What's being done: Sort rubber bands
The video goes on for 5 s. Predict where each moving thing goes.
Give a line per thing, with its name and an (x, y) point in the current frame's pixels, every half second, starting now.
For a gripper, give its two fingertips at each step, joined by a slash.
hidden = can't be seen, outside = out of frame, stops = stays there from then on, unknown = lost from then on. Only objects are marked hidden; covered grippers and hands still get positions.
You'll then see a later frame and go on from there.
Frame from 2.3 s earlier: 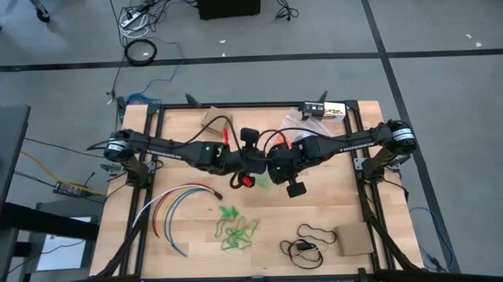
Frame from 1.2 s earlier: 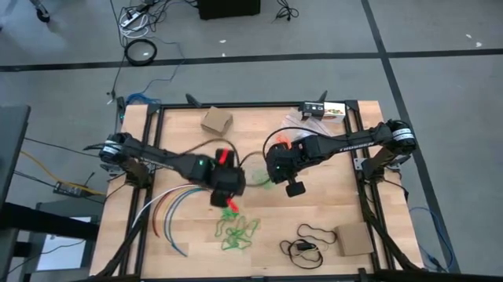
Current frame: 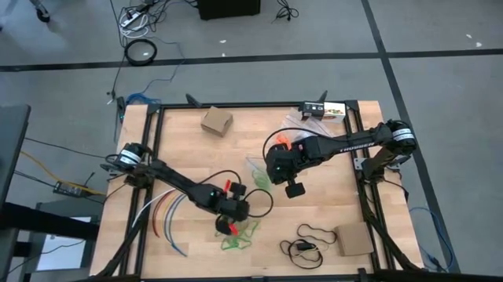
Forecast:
green rubber band: hidden hidden hidden (237, 208) (237, 208) hidden hidden hidden hidden hidden (261, 179)
robot's left gripper: (242, 210)/(242, 210) (249, 179)/(249, 179) (261, 143)/(261, 143) (261, 161)/(259, 166) (253, 160)/(251, 176) (245, 204)/(240, 215) (239, 203)/(237, 211) (238, 204)/(238, 206) (248, 188)/(248, 189) (258, 155)/(258, 155) (258, 156)/(256, 161)

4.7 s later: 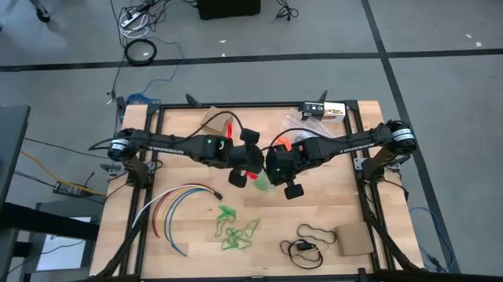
green rubber band: (251, 228) (251, 228) (251, 228) (251, 228) (250, 228) (247, 227) hidden hidden hidden hidden (259, 180)
robot's left gripper: (257, 156)/(257, 157) (257, 152)/(255, 161) (247, 210)/(242, 219) (254, 209)/(254, 218) (253, 217)/(253, 222) (251, 213)/(251, 213) (259, 168)/(259, 168) (259, 153)/(259, 153) (257, 167)/(256, 171) (260, 153)/(258, 167) (233, 170)/(232, 184)

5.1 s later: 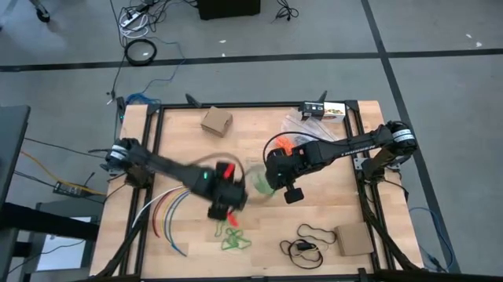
robot's left gripper: (230, 182)/(228, 196) (228, 202)/(227, 212) (230, 207)/(230, 207) (234, 203)/(233, 209) (228, 212)/(228, 215) (229, 207)/(228, 211) (225, 199)/(225, 199) (238, 175)/(238, 175) (252, 150)/(252, 150) (256, 165)/(256, 165) (251, 159)/(249, 174)

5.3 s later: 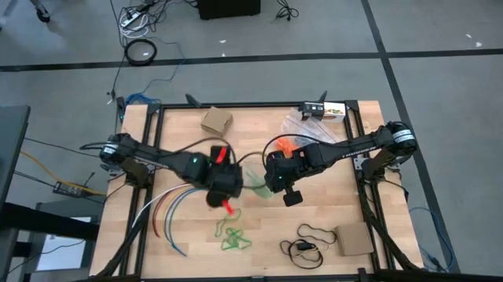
robot's left gripper: (230, 166)/(229, 179) (225, 184)/(224, 193) (226, 188)/(226, 192) (229, 189)/(229, 189) (224, 180)/(224, 190) (226, 185)/(226, 189) (236, 192)/(236, 192) (251, 162)/(251, 162) (253, 170)/(253, 170) (255, 165)/(255, 165) (254, 147)/(254, 147)
robot's right gripper: (273, 184)/(273, 184) (273, 185)/(273, 185) (272, 185)/(272, 185) (272, 185)/(272, 185) (272, 185)/(272, 185) (271, 185)/(271, 185) (271, 185)/(271, 185) (266, 186)/(266, 186) (269, 185)/(269, 185) (271, 188)/(271, 188) (284, 187)/(284, 187)

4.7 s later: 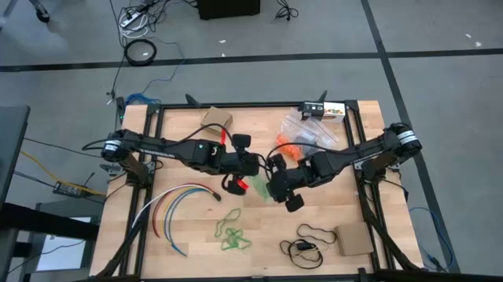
clear zip bag with green rubber bands: (260, 184) (269, 180) (267, 187) (268, 189) (269, 190) (266, 190) stops
green rubber band: (262, 188) hidden (269, 190) (269, 191) (270, 193) (268, 193) (268, 193) (267, 193) (266, 194) stops
green rubber band: (260, 186) hidden (266, 188) (267, 189) (268, 192) (266, 191) (266, 191) (266, 191) (265, 193) stops
green rubber band: (259, 183) hidden (264, 186) (266, 187) (267, 191) (265, 190) (265, 190) (264, 190) (263, 192) stops
green rubber band: (256, 181) hidden (260, 183) (263, 185) hidden (263, 188) (263, 189) (262, 190) (261, 191) stops
robot's left gripper: (254, 162)/(254, 162) (255, 151)/(255, 151) (266, 155)/(266, 155) (268, 171)/(268, 172) (270, 174)/(268, 184) (263, 170)/(260, 187) (235, 185)/(232, 200) (222, 208)/(222, 221) (222, 215)/(223, 221) (225, 208)/(225, 208) (255, 170)/(255, 170)
robot's right gripper: (272, 188)/(272, 188) (285, 185)/(285, 185) (279, 190)/(279, 190) (279, 192)/(279, 192) (279, 192)/(279, 192) (279, 193)/(279, 193) (282, 193)/(282, 193) (281, 195)/(281, 195) (278, 195)/(278, 195) stops

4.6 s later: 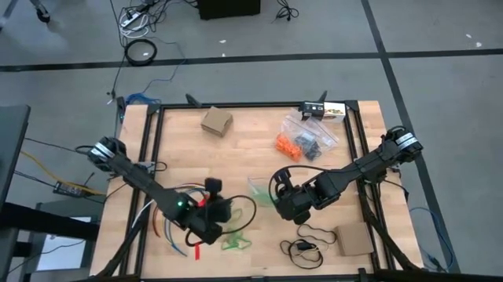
robot's left gripper: (231, 201)/(231, 201) (259, 167)/(259, 167) (266, 182)/(266, 185) (263, 187)/(263, 202) (253, 180)/(254, 194) (235, 183)/(237, 198) (232, 206)/(234, 219) (233, 208)/(233, 210) (240, 206)/(240, 206) (253, 176)/(253, 176) (262, 177)/(262, 177)

